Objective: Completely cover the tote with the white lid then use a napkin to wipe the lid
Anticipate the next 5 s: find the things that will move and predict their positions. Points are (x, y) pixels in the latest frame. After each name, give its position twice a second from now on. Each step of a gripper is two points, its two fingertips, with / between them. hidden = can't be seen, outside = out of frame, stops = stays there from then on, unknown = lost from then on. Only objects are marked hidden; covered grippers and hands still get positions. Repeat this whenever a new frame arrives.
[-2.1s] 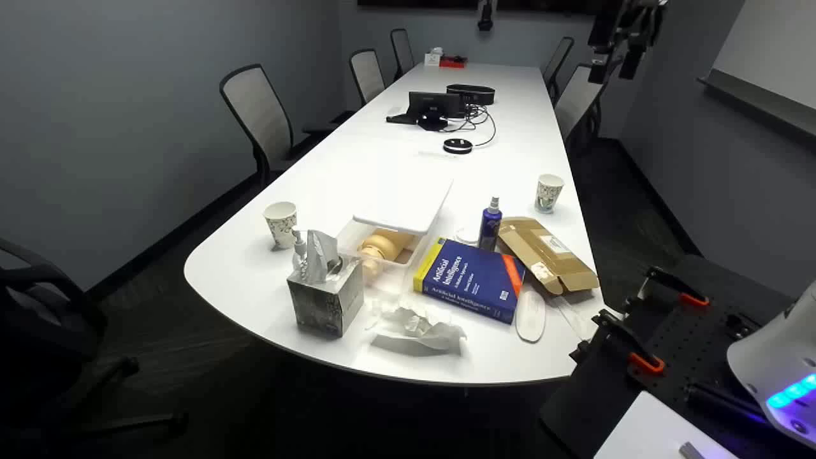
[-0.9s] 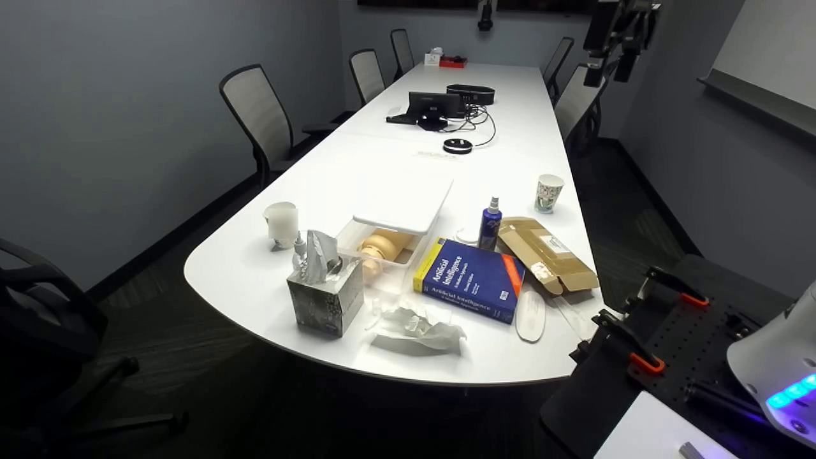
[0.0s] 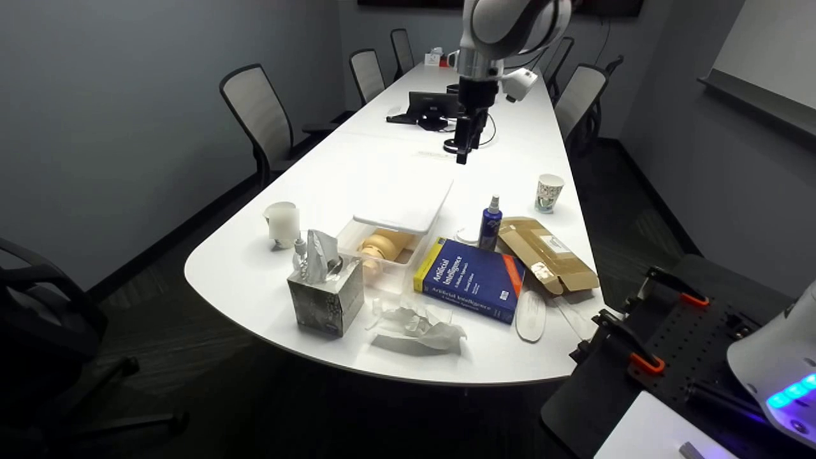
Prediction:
white lid: (405, 200) (405, 200) (405, 200) (404, 204) (402, 209) (398, 215) (395, 221) stops
gripper: (474, 148)/(463, 162) (423, 189)/(414, 203) (401, 201)/(393, 215) (401, 219)/(393, 229) (396, 227)/(387, 235) (390, 236)/(383, 241) (384, 247)/(377, 250) (378, 251)/(373, 253) (375, 253)/(371, 255) (372, 248)/(367, 250) (366, 223)/(361, 225)

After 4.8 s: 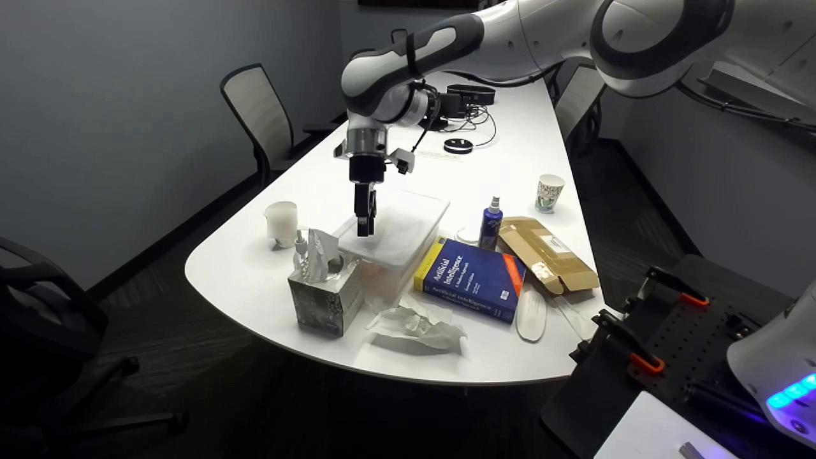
white napkin: (319, 256) (319, 256) (319, 256) (319, 256) (319, 256) (318, 256) (317, 256) (315, 249) (312, 240) (309, 220) (307, 191)
gripper: (368, 235)/(363, 237) (359, 211)/(356, 216) (343, 225)/(343, 238) (338, 230)/(339, 245) (337, 241)/(338, 257) (330, 244)/(331, 258) (328, 249)/(328, 253) (327, 247)/(327, 247) (313, 222)/(313, 222) (296, 187)/(296, 187) (303, 147)/(303, 147)

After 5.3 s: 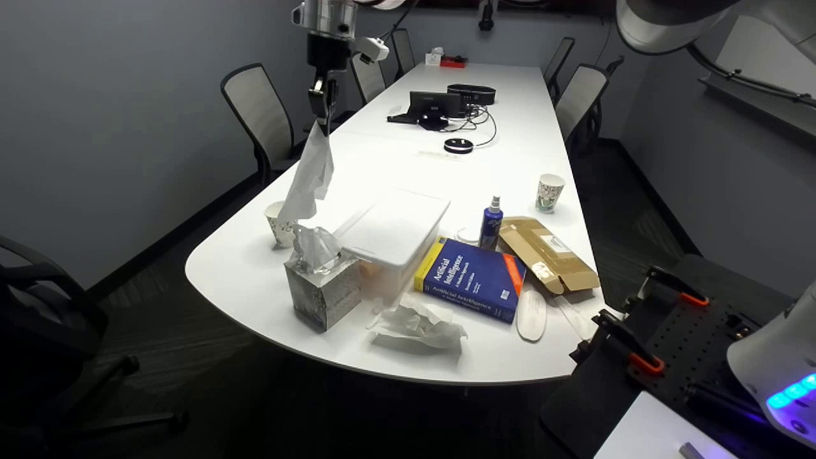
white napkin: (307, 176) (332, 200) (356, 224) (372, 240) (370, 241) (369, 242) (367, 239) (365, 234) (365, 230) (370, 232) (376, 236)
gripper: (321, 135)/(321, 135) (364, 184)/(364, 184) (387, 241)/(387, 241) (397, 263)/(397, 263) (388, 253)/(388, 253) (375, 249)/(375, 249) (360, 250)/(360, 250) (351, 241)/(351, 242) (351, 239)/(351, 239) (360, 239)/(360, 240) (375, 246)/(375, 246)

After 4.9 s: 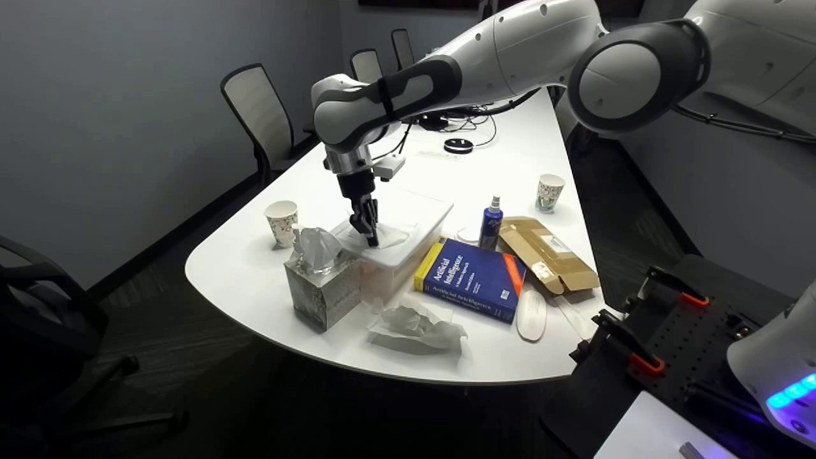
white napkin: (376, 236) (373, 237) (369, 235) (363, 222) (361, 212) (372, 207) (402, 233) (440, 306) (446, 324) (444, 332) (441, 340)
gripper: (374, 245)/(374, 245) (370, 249)/(370, 249) (363, 241)/(363, 241) (369, 226)/(368, 226) (360, 171)/(360, 172) (372, 142)/(372, 142) (402, 197)/(402, 197) (451, 272)/(451, 272) (452, 285)/(452, 285) (449, 268)/(447, 270) (450, 244)/(438, 260)

